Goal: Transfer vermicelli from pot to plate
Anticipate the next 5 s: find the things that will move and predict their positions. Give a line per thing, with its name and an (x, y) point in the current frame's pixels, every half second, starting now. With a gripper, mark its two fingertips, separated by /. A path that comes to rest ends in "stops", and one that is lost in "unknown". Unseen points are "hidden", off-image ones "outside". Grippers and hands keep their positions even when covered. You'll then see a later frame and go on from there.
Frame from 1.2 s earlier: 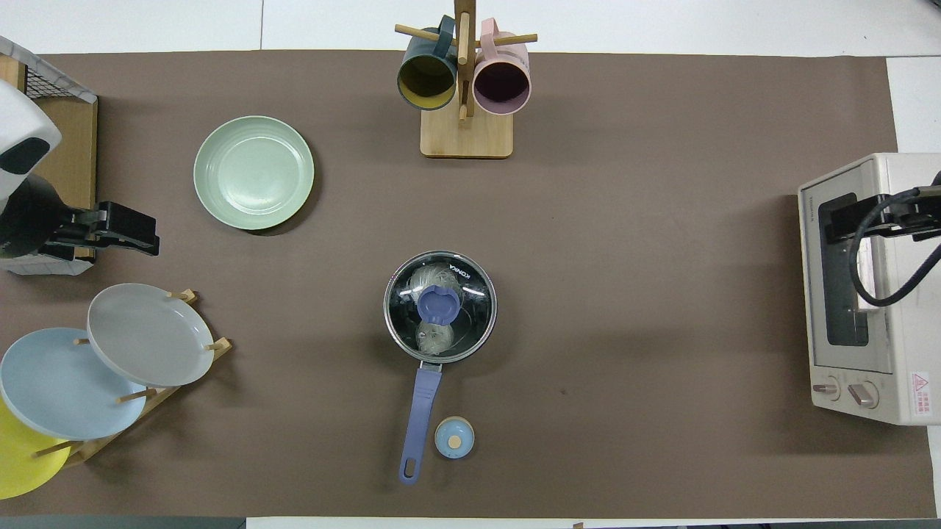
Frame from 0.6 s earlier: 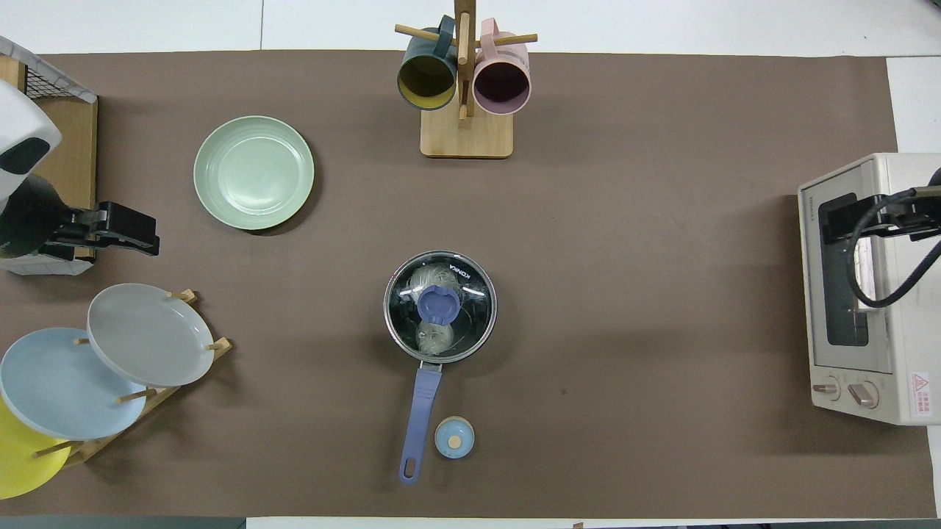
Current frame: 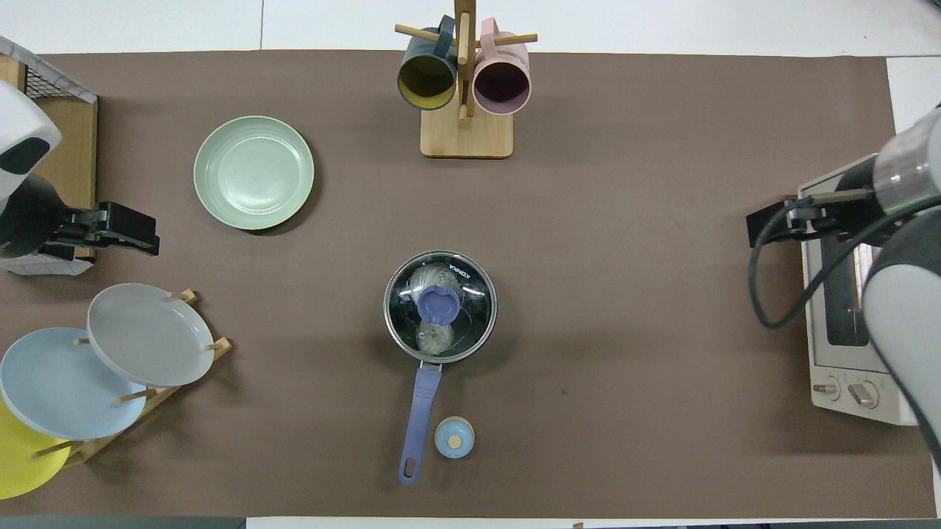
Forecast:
glass pot lid with blue knob: (440, 306) (440, 306) (440, 306) (440, 306) hidden hidden hidden (466, 280) (533, 233) (647, 189) (649, 205)
robot's left gripper: (148, 243)/(68, 249) (148, 243)/(68, 249) (148, 243)/(68, 249) (148, 243)/(68, 249) (148, 243)/(67, 249) (148, 243)/(67, 249) (148, 243)/(67, 249) (148, 243)/(67, 249) (262, 237)/(185, 248) (450, 283)/(389, 288) (460, 287)/(405, 290)
robot's right gripper: (836, 232)/(756, 237) (638, 254)/(564, 253) (500, 276)/(431, 272) (461, 288)/(398, 282) (458, 307)/(399, 303) (456, 309)/(415, 307) (456, 307)/(415, 306) (510, 253)/(467, 256) (621, 196)/(580, 206) (677, 182)/(640, 194) (676, 208)/(642, 218)

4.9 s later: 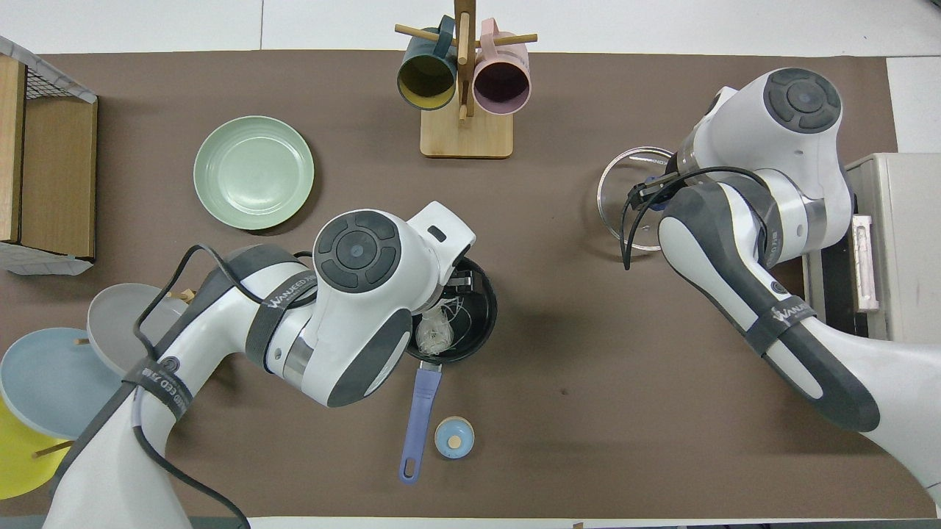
glass pot lid with blue knob: (648, 198) (651, 219) stops
white vermicelli bundle: (435, 310) (435, 310) hidden (446, 311) (437, 298) (368, 259) (227, 176) (252, 170) stops
robot's left gripper: (460, 285)/(405, 288) (462, 300)/(408, 302) (471, 310)/(421, 313) (451, 309)/(439, 309) (428, 289)/(416, 290) (284, 211)/(270, 214) (224, 166)/(213, 168) (245, 163)/(235, 164) (251, 160)/(219, 162) (180, 173)/(112, 180) (144, 249)/(66, 257)
robot's right gripper: (672, 205)/(638, 215) (675, 211)/(634, 223) (714, 199)/(660, 214) (805, 217)/(732, 232) (880, 263)/(801, 268) (892, 260)/(813, 264) (897, 253)/(817, 256) (905, 249)/(825, 251) (914, 248)/(832, 249) stops

